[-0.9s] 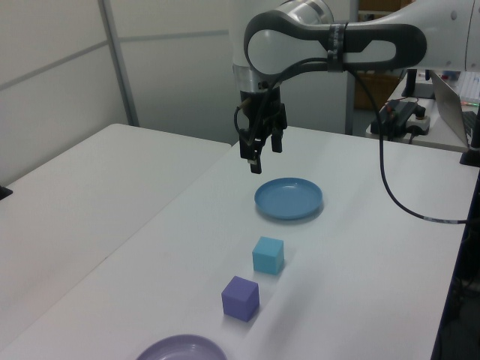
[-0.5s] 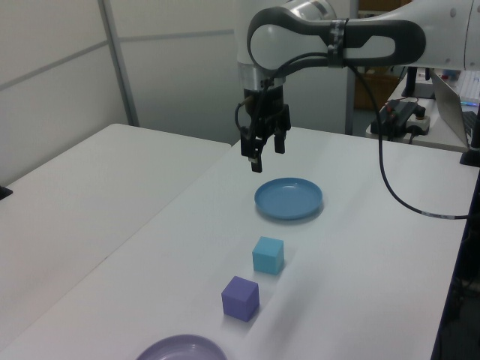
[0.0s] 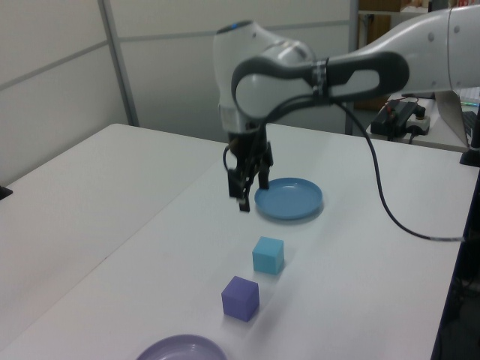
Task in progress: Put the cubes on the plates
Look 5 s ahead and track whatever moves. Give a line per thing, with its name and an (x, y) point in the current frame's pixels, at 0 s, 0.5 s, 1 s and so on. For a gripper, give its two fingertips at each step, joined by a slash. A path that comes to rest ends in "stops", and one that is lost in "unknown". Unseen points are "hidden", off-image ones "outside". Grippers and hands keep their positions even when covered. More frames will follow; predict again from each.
purple cube: (241, 299) (241, 299) (241, 299) (240, 300) (218, 328) (197, 351) (187, 358) stops
gripper: (264, 190)/(246, 211) (251, 250)/(234, 275) (249, 279)/(231, 308) (247, 285)/(236, 304) (228, 286)/(216, 306) (199, 343)/outside (193, 344)/outside (193, 304)/(164, 341) (242, 231)/(226, 260) (271, 239)/(258, 266) (284, 242)/(272, 267)

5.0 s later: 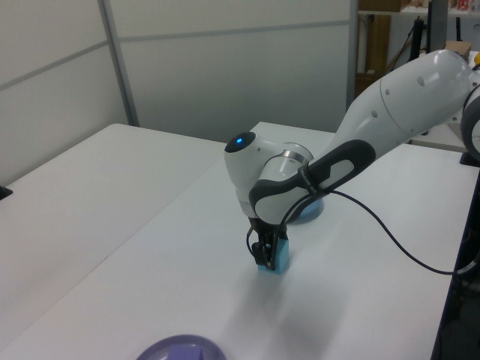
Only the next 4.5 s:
light blue cube: (274, 255) (271, 227) (282, 179) (285, 189) (283, 194) stops
gripper: (285, 243)/(272, 268) (282, 225)/(270, 240) (294, 181)/(281, 192) (294, 187)/(282, 198) (292, 177)/(275, 191) (288, 138)/(267, 152) (277, 142)/(252, 158) (275, 151)/(250, 169) (277, 149)/(252, 167) (277, 148)/(252, 165)

